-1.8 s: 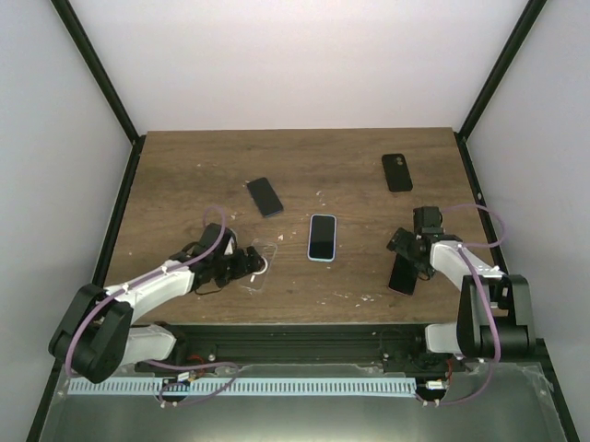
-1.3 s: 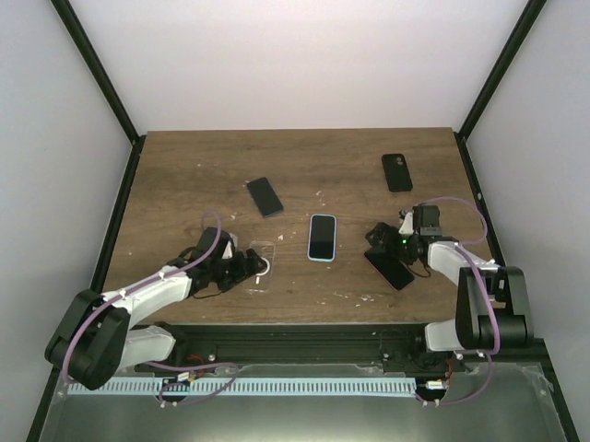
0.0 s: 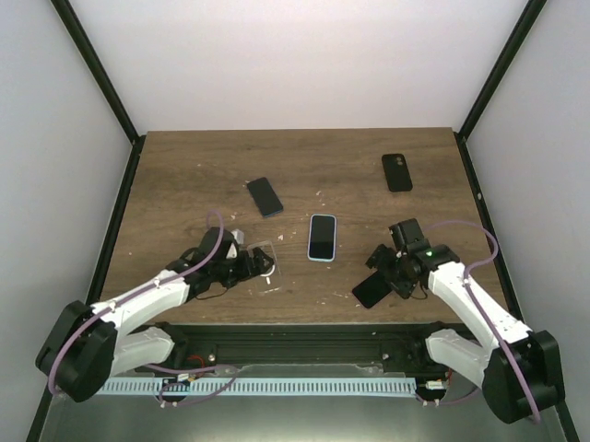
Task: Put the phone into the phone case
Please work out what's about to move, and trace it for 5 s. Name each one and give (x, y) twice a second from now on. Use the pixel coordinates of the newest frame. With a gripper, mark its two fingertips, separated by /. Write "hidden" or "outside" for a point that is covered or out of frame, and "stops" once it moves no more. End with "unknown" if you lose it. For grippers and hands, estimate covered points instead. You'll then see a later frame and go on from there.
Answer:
black phone with pink edge: (377, 286) (377, 286) (377, 286) (377, 286) (377, 288) (372, 288) (342, 269) (300, 258) (276, 260) (270, 264) (271, 266)
robot's left gripper: (249, 272)/(273, 261) (241, 269)/(264, 260) (231, 261)/(254, 253) (243, 260)/(263, 253) (256, 263)/(274, 256) (253, 255)/(271, 247) (230, 258)/(247, 245) (227, 265)/(241, 250) (222, 268)/(234, 251) stops
robot's right gripper: (368, 264)/(392, 285) (377, 276)/(399, 299) (371, 271)/(391, 295) (373, 272)/(393, 295) (375, 274)/(393, 294) (367, 275)/(389, 291) (335, 256)/(359, 268) (288, 246)/(314, 251) (257, 254)/(282, 253) (255, 257)/(279, 254) (257, 260)/(282, 256)

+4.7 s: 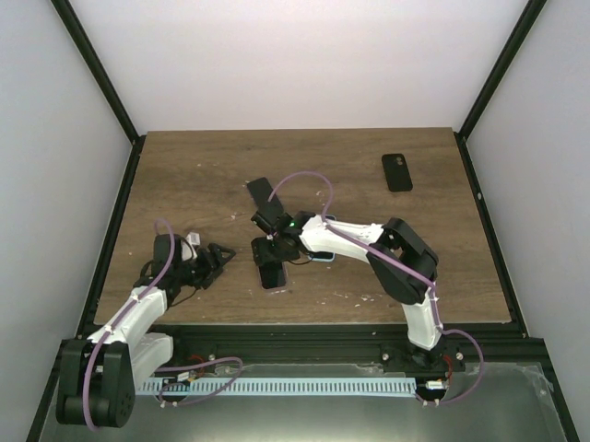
black phone with pink edge: (270, 265) (272, 267) (272, 268) (271, 267) (268, 269) (266, 270) (263, 271) (258, 271) (253, 271) (251, 271) (247, 272)
clear phone case with white ring: (273, 268) (273, 268) (273, 268) (272, 268) (269, 270) (266, 271) (263, 272) (259, 273) (255, 273) (252, 273) (249, 273)
robot's left gripper: (222, 268)/(234, 252) (222, 268)/(234, 252) (223, 268)/(234, 255) (231, 266)/(239, 256) (242, 263)/(248, 256) (243, 268)/(248, 263) (244, 272)/(249, 267) (246, 273)/(249, 269) (242, 274)/(246, 270) stops
robot's right gripper: (255, 259)/(280, 255) (257, 262)/(284, 258) (262, 262)/(288, 259) (283, 260)/(290, 260) (278, 265)/(282, 265) (275, 273)/(282, 275) (270, 269)/(277, 272) (264, 267)/(273, 270) (259, 264)/(267, 268) (258, 265)/(265, 270) (256, 265)/(262, 270)

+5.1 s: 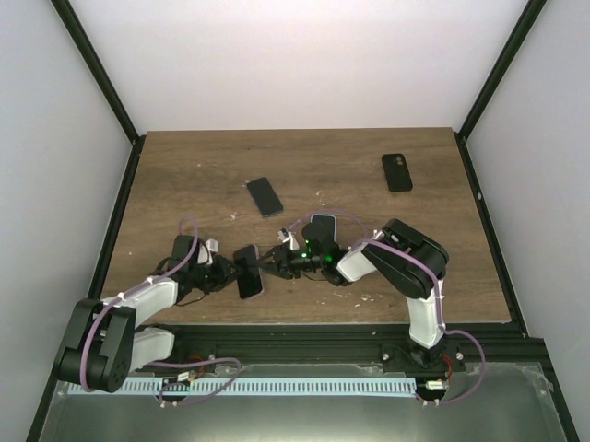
black phone with pink edge: (247, 272) (247, 274) (253, 279) (256, 278) (257, 270) (263, 279) (255, 284) stops
clear phone case with white ring: (249, 273) (249, 274) (254, 279) (257, 278) (259, 270) (265, 279) (269, 282) stops
robot's left gripper: (239, 275)/(243, 270) (239, 277)/(243, 273) (242, 280)/(247, 276) (243, 279)/(249, 273) (240, 263)/(246, 258) (241, 276)/(247, 271) stops
robot's right gripper: (255, 264)/(261, 269) (254, 266)/(259, 271) (253, 279)/(257, 282) (260, 278)/(262, 279) (261, 269)/(262, 270) (267, 279)/(268, 280) (268, 280)/(273, 283) (268, 279)/(275, 282) (273, 278)/(279, 281) (272, 278)/(279, 282) (267, 278)/(276, 282)

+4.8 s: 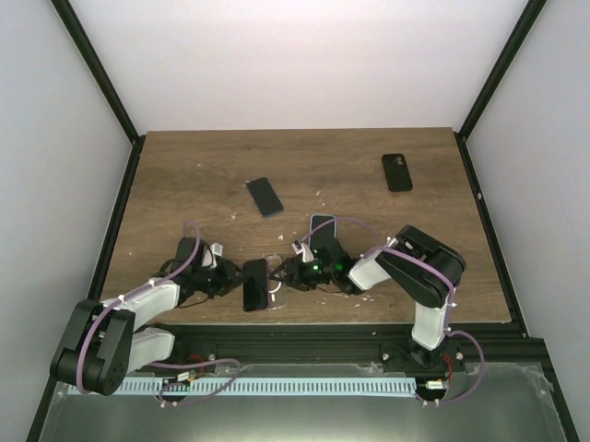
black phone with pink edge: (255, 285) (256, 285) (256, 285) (256, 285) (257, 285) (264, 282) (270, 279) (271, 280) (272, 279) (274, 277) (281, 277)
robot's left gripper: (243, 280)/(249, 274) (246, 279)/(252, 273) (240, 282)/(247, 275) (241, 288)/(247, 282) (246, 290)/(252, 283) (252, 288)/(256, 284) (261, 285)/(266, 281) (256, 277)/(266, 271) (260, 273)/(266, 269) (264, 269)/(268, 267) (271, 269)/(276, 267)

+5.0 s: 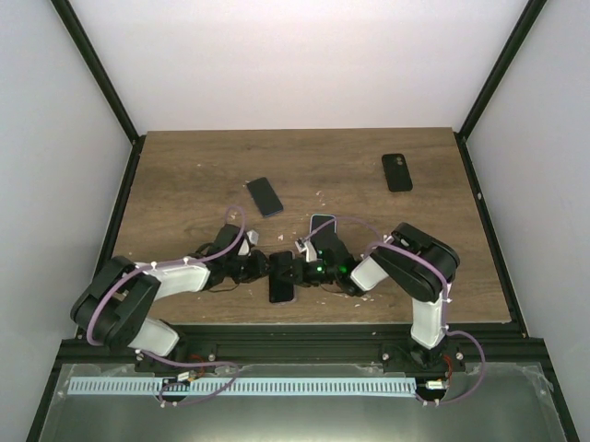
black phone with pink edge: (281, 277) (284, 282) (281, 274) (277, 269) (275, 270) (276, 270) (277, 270) (277, 271) (278, 272) (278, 269) (275, 255)
clear phone case with white ring: (282, 278) (286, 282) (282, 274) (277, 269) (275, 270) (276, 270) (277, 270) (277, 271) (278, 272) (278, 269) (275, 256)
robot's left gripper: (271, 270)/(276, 267) (261, 259)/(273, 253) (249, 251)/(257, 244) (258, 249)/(258, 246) (258, 249)/(258, 247) (258, 249)/(258, 247) (257, 245)/(257, 244) (258, 246)/(258, 245) (257, 245)/(257, 245) (257, 249)/(259, 245) (257, 260)/(259, 254)
robot's right gripper: (276, 276)/(280, 277) (279, 280)/(282, 281) (275, 270)/(276, 270) (269, 268)/(269, 269) (267, 268)/(266, 270) (267, 267)/(267, 268) (270, 266)/(269, 267) (269, 267)/(268, 268) (269, 267)/(269, 268) (269, 268)/(269, 269) (271, 247)/(272, 248)

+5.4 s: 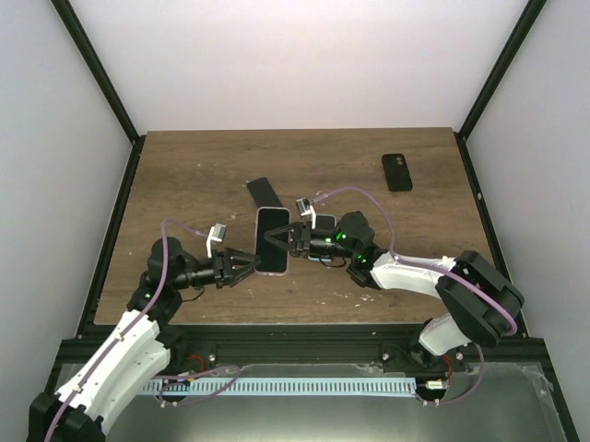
black phone with pink edge: (272, 240) (272, 242) (272, 242) (271, 240) (271, 239) (270, 237) (253, 238) (236, 240) (226, 242) stops
clear phone case with white ring: (272, 241) (272, 242) (272, 243) (271, 241) (271, 239) (270, 238) (253, 239) (236, 240) (226, 242) stops
robot's left gripper: (259, 266)/(260, 260) (261, 262)/(261, 261) (259, 262)/(260, 261) (260, 262)/(260, 262) (258, 257)/(259, 256) (259, 256)/(259, 255) (247, 246)/(248, 245) (221, 251)/(222, 250) (209, 256)/(219, 246) (202, 241)/(222, 223) (207, 233)/(224, 221)
robot's right gripper: (266, 234)/(266, 235) (265, 234)/(266, 238) (271, 237)/(273, 241) (276, 242)/(277, 243) (279, 260)/(281, 263) (281, 263)/(282, 264) (287, 261)/(297, 263) (302, 244)/(327, 243) (310, 209)/(343, 207) (359, 189)/(379, 189) (377, 185)/(389, 185)

